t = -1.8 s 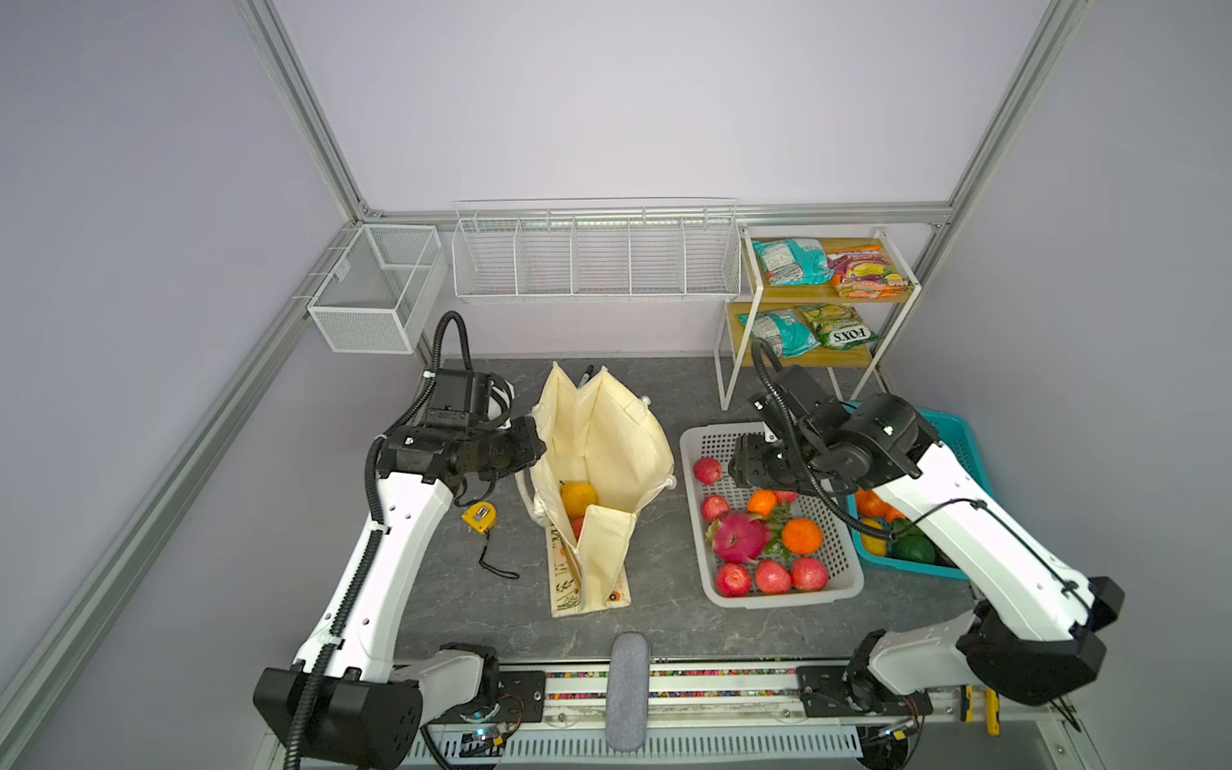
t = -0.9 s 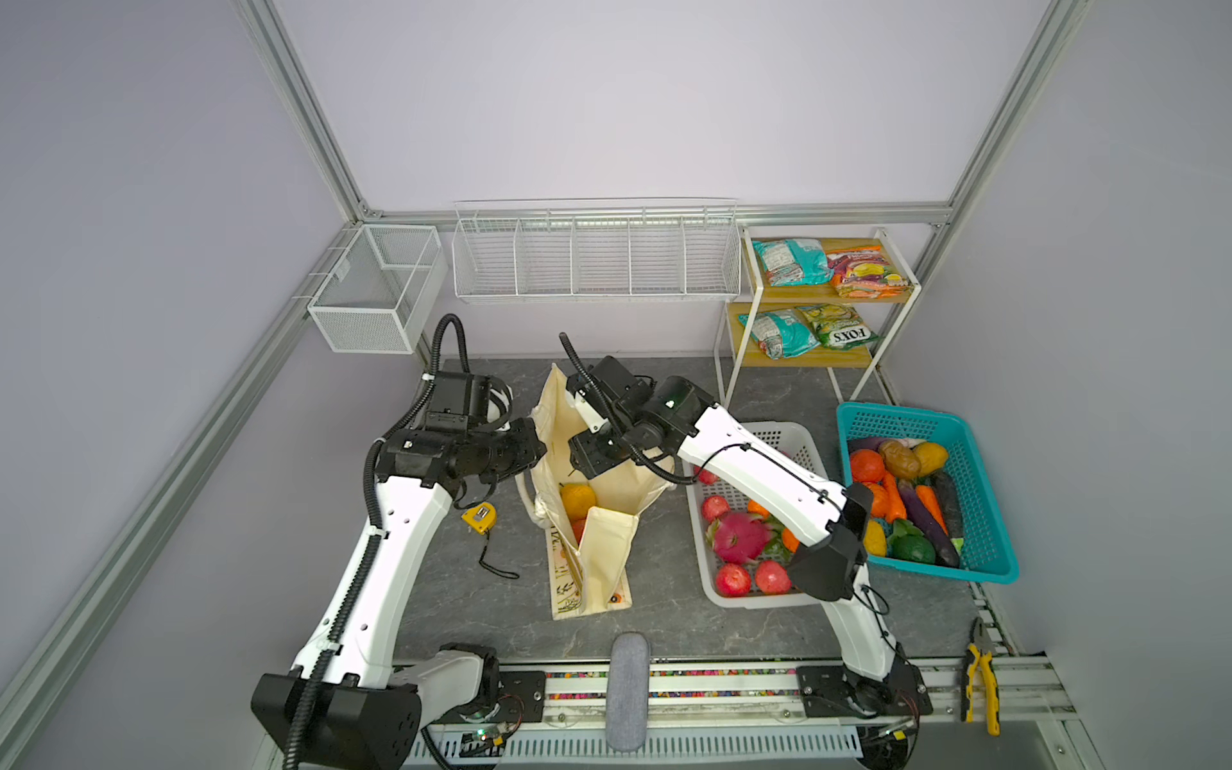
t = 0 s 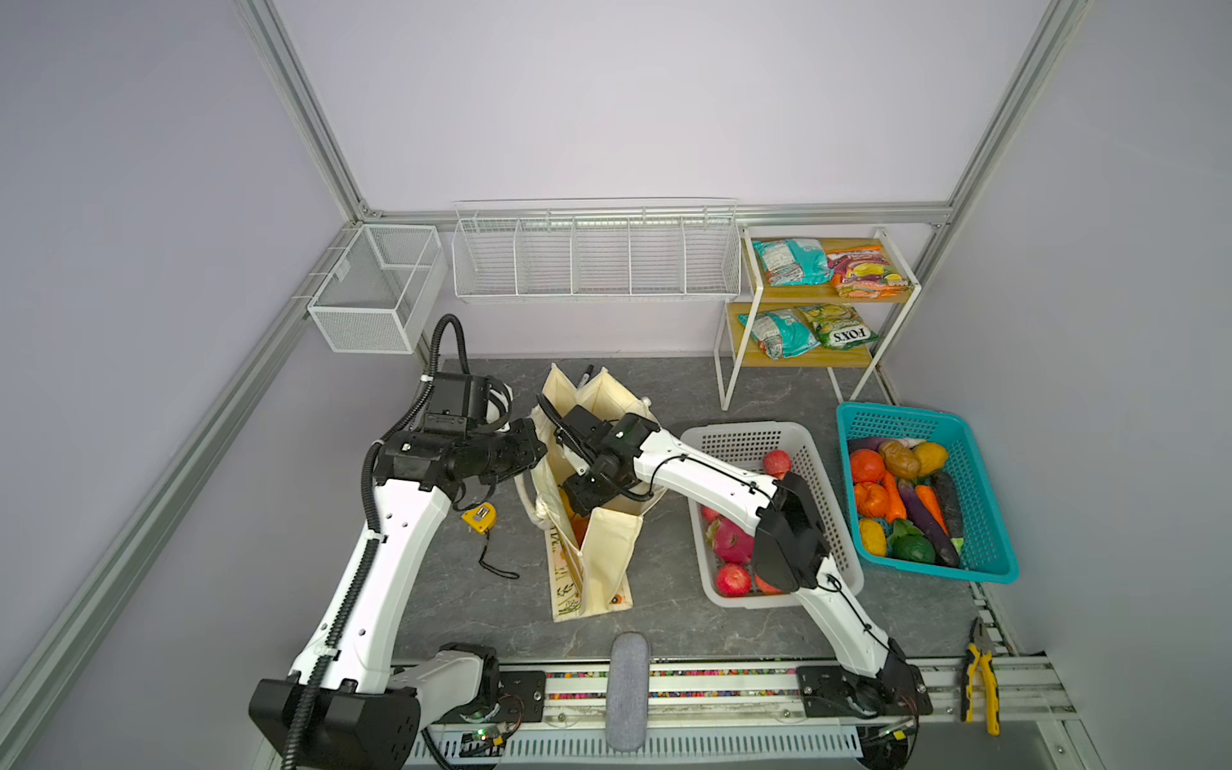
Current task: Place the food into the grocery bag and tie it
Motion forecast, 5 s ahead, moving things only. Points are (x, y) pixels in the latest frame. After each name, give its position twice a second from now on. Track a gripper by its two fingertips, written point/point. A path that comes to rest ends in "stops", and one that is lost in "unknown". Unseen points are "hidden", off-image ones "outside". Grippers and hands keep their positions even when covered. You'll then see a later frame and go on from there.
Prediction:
robot's right gripper: (574, 507)/(597, 492) (582, 522)/(605, 508) (575, 513)/(613, 491) (575, 462)/(617, 445) (608, 415)/(653, 399) (710, 390)/(753, 398) (734, 442)/(774, 468) (740, 467)/(775, 500) (745, 476)/(778, 507) (746, 486)/(777, 513) (751, 491)/(772, 509)

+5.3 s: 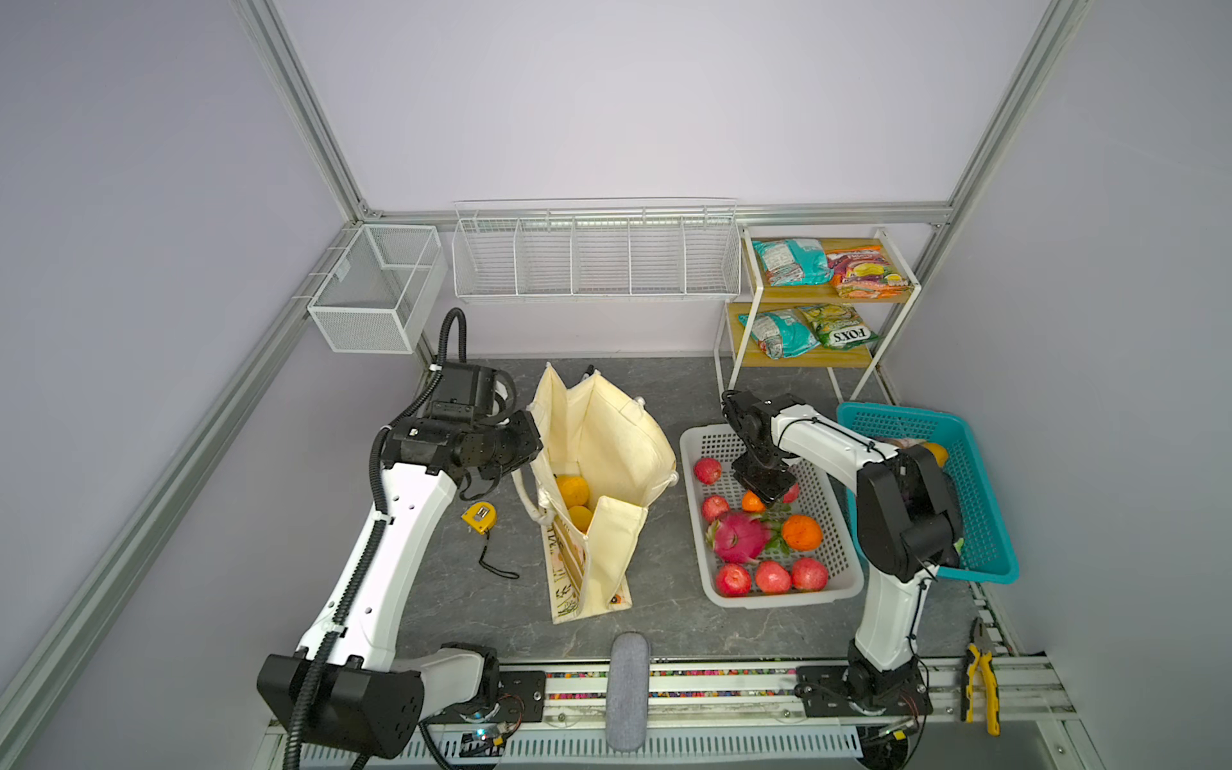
orange with leafy stem: (753, 502) (747, 456) (743, 427) (637, 387) (616, 424) (594, 461) (583, 487) (588, 495) (593, 496) (598, 489) (604, 479)
robot's right gripper: (752, 491)/(768, 505) (745, 442)/(761, 457) (740, 412)/(757, 427) (631, 377)/(649, 380) (568, 430)/(581, 424) (570, 463)/(583, 455) (571, 485)/(585, 476) (572, 499)/(585, 488) (577, 509)/(597, 492) (601, 497)/(629, 473) (616, 490)/(649, 461)

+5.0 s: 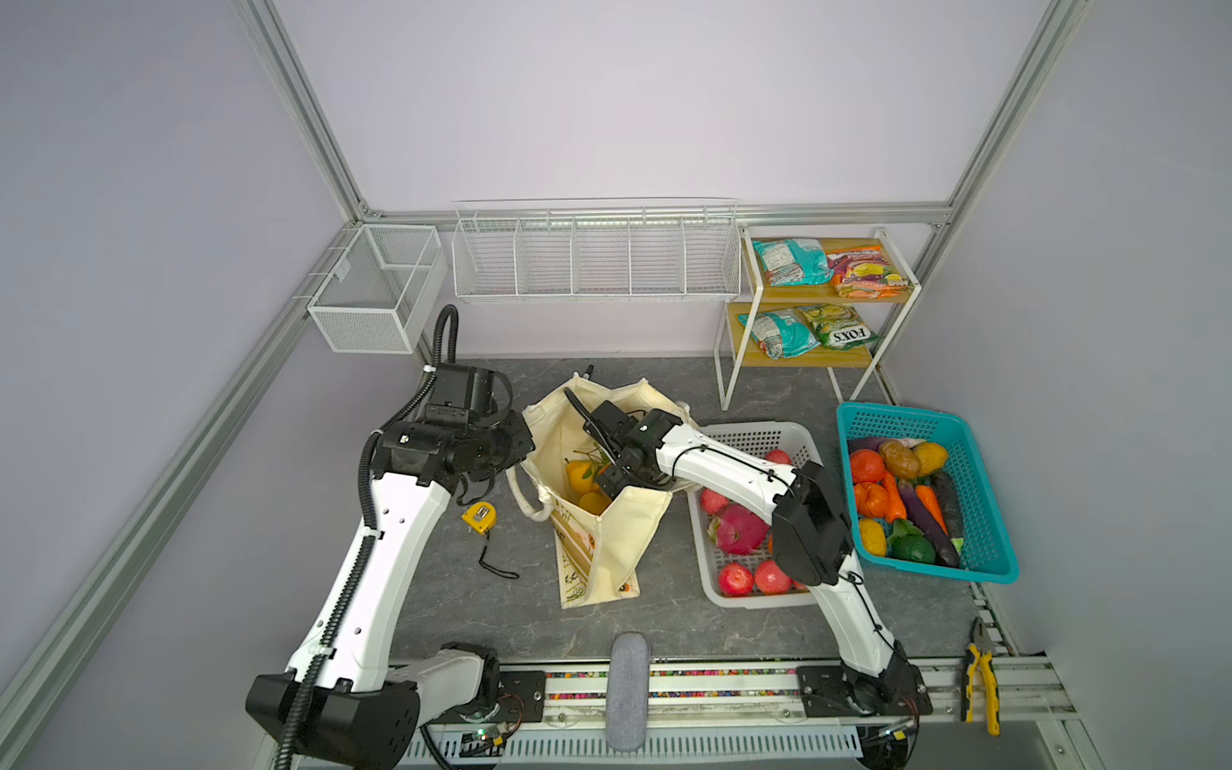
robot's right gripper: (616, 490)/(649, 461) (595, 465)/(628, 439) (624, 396)/(664, 370) (803, 373)/(855, 381) (905, 419)/(939, 458) (891, 432)/(911, 477) (895, 436)/(912, 479) (903, 442)/(914, 483) (907, 437)/(906, 477) (910, 441)/(899, 479) (900, 440)/(888, 479)

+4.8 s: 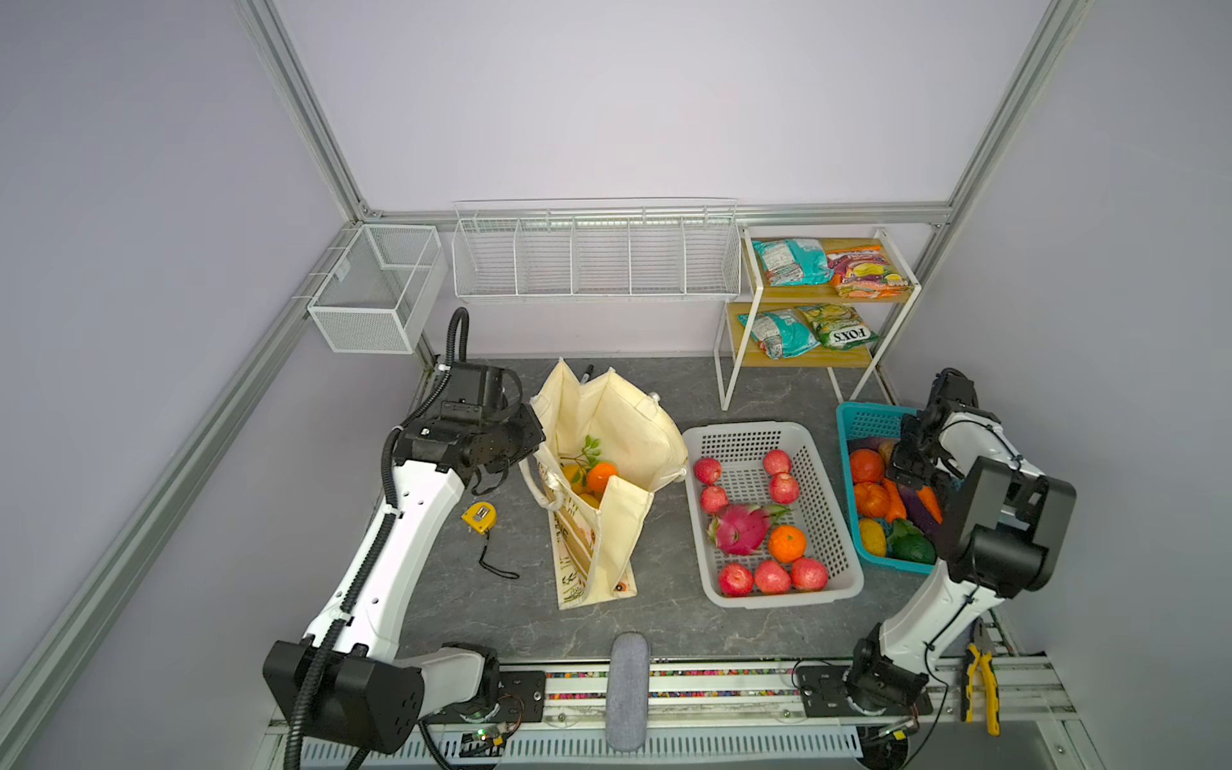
brown potato: (897, 458) (899, 460) (899, 460) (911, 431) (778, 401) (651, 398) (595, 424) (583, 453) (584, 472) (585, 482) (583, 487)
robot's right gripper: (903, 439)/(891, 478) (900, 444)/(891, 472) (903, 445)/(895, 468) (921, 423)/(914, 450) (800, 387)/(815, 411) (631, 393)/(654, 395) (584, 426)/(605, 421) (573, 457)/(592, 449) (569, 486)/(588, 474) (572, 502)/(591, 491) (566, 505)/(585, 494)

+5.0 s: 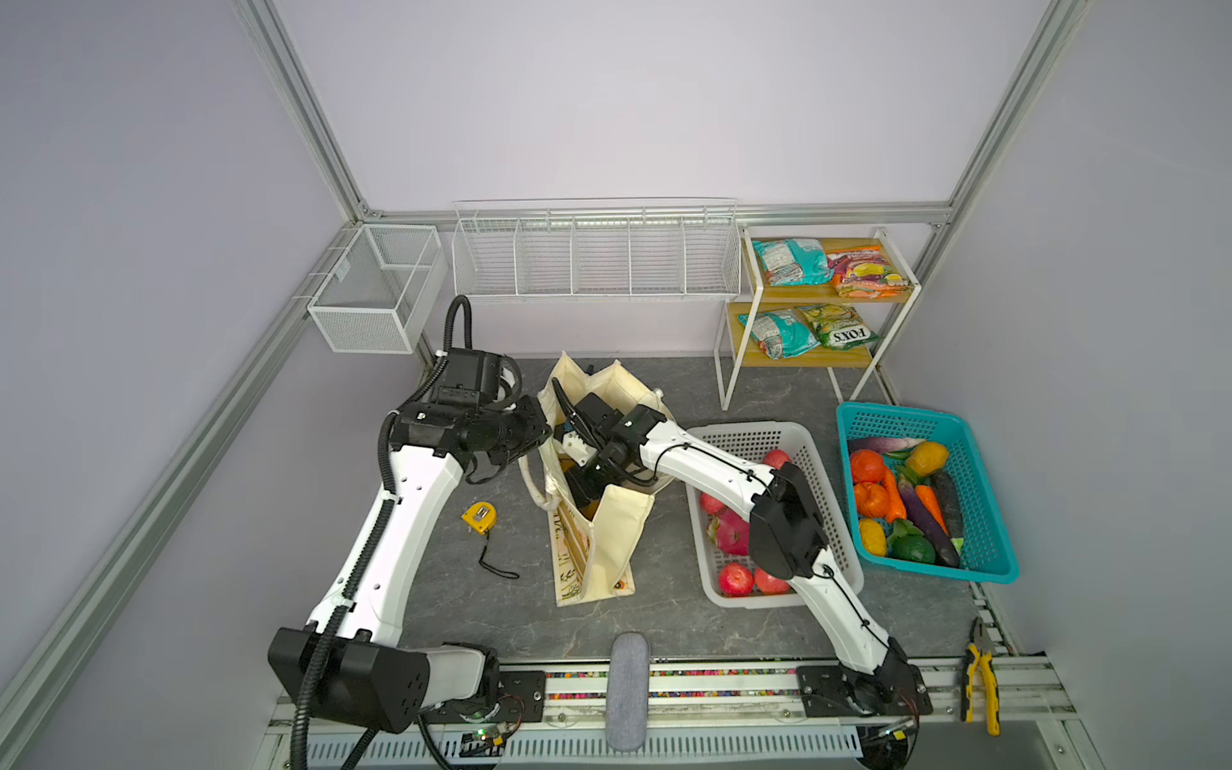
robot's right gripper: (566, 504)/(585, 494) (565, 506)/(584, 496) (561, 505)/(589, 491) (562, 495)/(595, 478) (568, 459)/(602, 439) (630, 386)/(668, 371) (780, 370)/(825, 377) (870, 399)/(911, 422) (874, 440)/(909, 470) (866, 447)/(900, 476) (860, 446)/(893, 476)

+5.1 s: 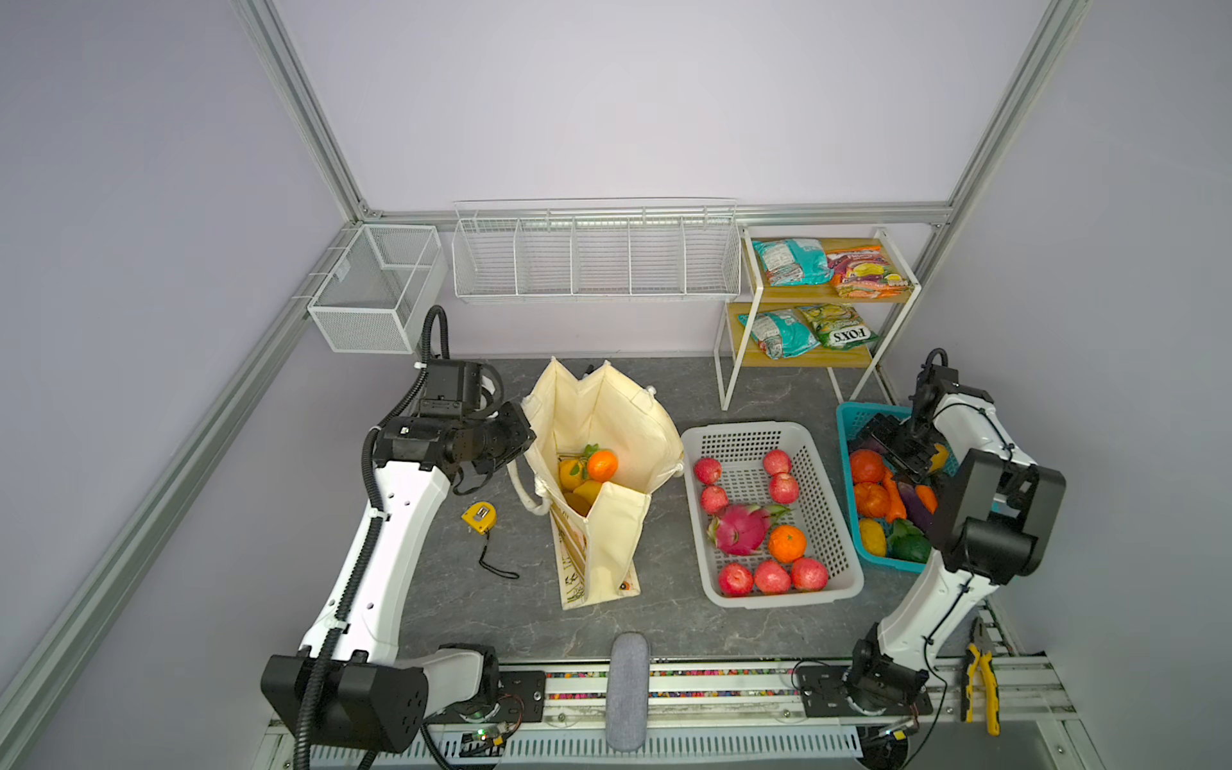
red tomato: (866, 466) (866, 466) (870, 466) (870, 466) (870, 464) (876, 456) (863, 437) (768, 412) (626, 405) (592, 450) (587, 481)
robot's right gripper: (857, 447)/(891, 477) (848, 452)/(882, 481) (850, 453)/(884, 483) (853, 453)/(885, 484) (859, 455)/(883, 480) (866, 447)/(889, 472) (861, 423)/(886, 449) (761, 403)/(791, 420) (608, 397)/(638, 394) (575, 460)/(601, 451) (569, 487)/(595, 475)

